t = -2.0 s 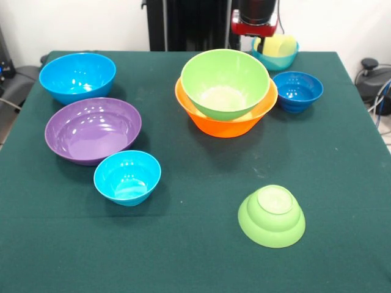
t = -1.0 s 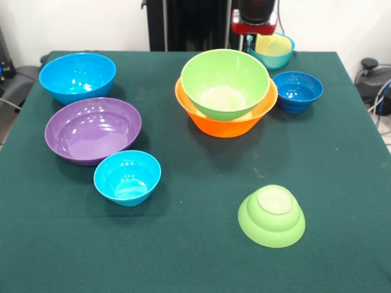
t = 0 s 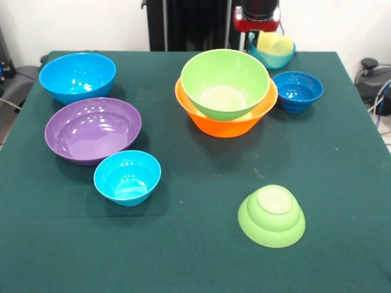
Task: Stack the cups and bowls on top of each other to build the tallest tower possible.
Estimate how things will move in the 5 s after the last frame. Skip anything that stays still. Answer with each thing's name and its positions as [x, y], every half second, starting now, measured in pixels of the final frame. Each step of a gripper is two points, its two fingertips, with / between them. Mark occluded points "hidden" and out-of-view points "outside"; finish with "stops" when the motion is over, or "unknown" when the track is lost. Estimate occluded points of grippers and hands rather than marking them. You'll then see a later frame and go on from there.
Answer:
translucent teal bowl: [272, 51] [274, 46] [276, 38] [276, 30] [270, 17] [271, 22] [275, 44] [275, 73] [284, 100] [309, 98] [309, 82]
yellow cup: [274, 45] [277, 41] [279, 34] [279, 26] [272, 13] [274, 17] [279, 37] [278, 66] [287, 95] [312, 92] [312, 77]
large green bowl: [225, 84] [225, 84] [225, 84] [225, 84] [225, 84] [225, 84] [225, 84] [227, 84] [247, 81] stops
gripper: [252, 51]/[252, 51] [253, 40]/[253, 40] [255, 33]/[255, 33] [254, 23]/[254, 23] [245, 6]/[245, 6] [244, 11]/[244, 11] [247, 35]/[247, 35] [241, 71]/[241, 71] [252, 96]/[252, 96] [276, 95]/[276, 95] [276, 79]/[276, 79]

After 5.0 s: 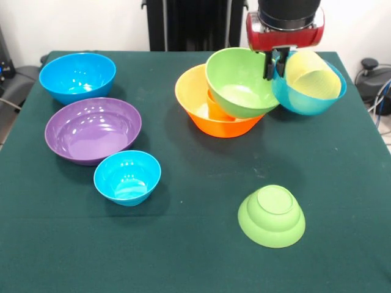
translucent teal bowl: [309, 82] [318, 73] [332, 75] [340, 91] [338, 118] [331, 143] [327, 156] [327, 162] [330, 165] stops
yellow cup: [312, 77] [322, 66] [337, 67] [345, 83] [342, 111] [334, 137] [331, 150] [329, 156] [331, 159] stops
gripper: [276, 79]/[276, 79] [281, 70]/[281, 70] [298, 69]/[298, 69] [307, 87]/[307, 87] [305, 110]/[305, 110] [299, 140]/[299, 140] [298, 155]/[298, 155] [297, 160]/[289, 161] [305, 164]/[281, 167] [304, 164]/[281, 167] [308, 163]/[284, 166]

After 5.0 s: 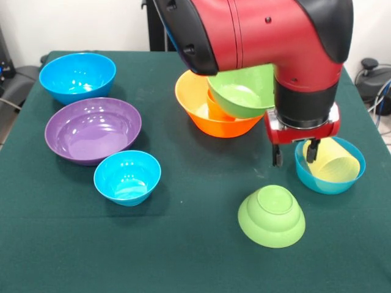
gripper: [308, 163]/[284, 166] [322, 136]/[295, 140] [330, 98]/[300, 102] [328, 68]/[298, 73] [315, 59]/[286, 63] [292, 62]/[263, 65] [281, 69]/[253, 72] [276, 73]/[250, 76] [275, 69]/[250, 71] [277, 60]/[251, 63] [284, 57]/[259, 60]

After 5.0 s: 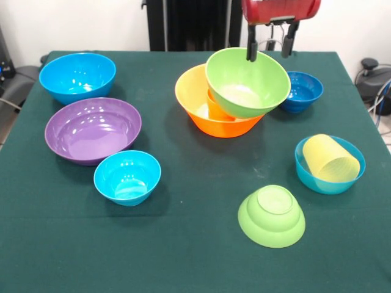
gripper: [284, 57]/[259, 60] [291, 61]/[266, 64] [290, 69]/[266, 72] [290, 73]/[267, 77] [294, 73]/[271, 77] [294, 74]/[271, 78] [291, 75]/[274, 77] [283, 76]/[283, 76] [284, 80]/[284, 80] [292, 81]/[275, 84] [297, 80]/[274, 84]

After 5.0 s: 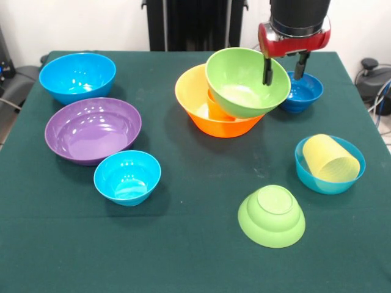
large green bowl: [247, 82] [247, 82] [247, 82] [247, 82] [248, 82] [249, 82] [250, 84] [248, 85] [247, 85] [246, 85] [239, 85]
large orange bowl: [226, 100] [226, 100] [226, 100] [226, 100] [226, 100] [226, 100] [229, 99] [235, 100] [236, 100] [237, 100] [240, 101]
gripper: [297, 80]/[274, 84] [300, 79]/[277, 83] [305, 80]/[283, 85] [305, 86]/[283, 91] [304, 89]/[283, 94] [304, 89]/[283, 94] [295, 93]/[291, 94] [292, 94]/[289, 95] [292, 94]/[288, 95] [291, 94]/[288, 95] [288, 94]/[285, 94]

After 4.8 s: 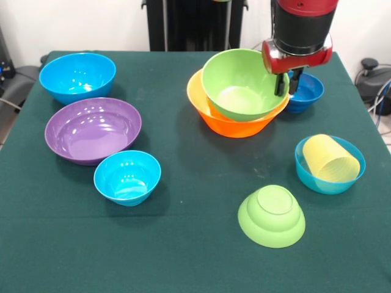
large green bowl: [245, 85] [231, 86] [223, 91] [221, 92] [221, 88] [221, 82] [243, 86] [253, 88] stops
large orange bowl: [238, 100] [243, 101] [244, 101] [244, 101] [245, 102] [248, 104] stops
gripper: [290, 94]/[287, 95] [281, 93]/[279, 93] [266, 90]/[266, 90] [266, 89]/[266, 89] [266, 87]/[266, 87] [265, 77]/[265, 77] [274, 74]/[251, 78] [276, 74]/[252, 77] [276, 73]/[252, 76] [275, 79]/[251, 82] [253, 99]/[228, 102]

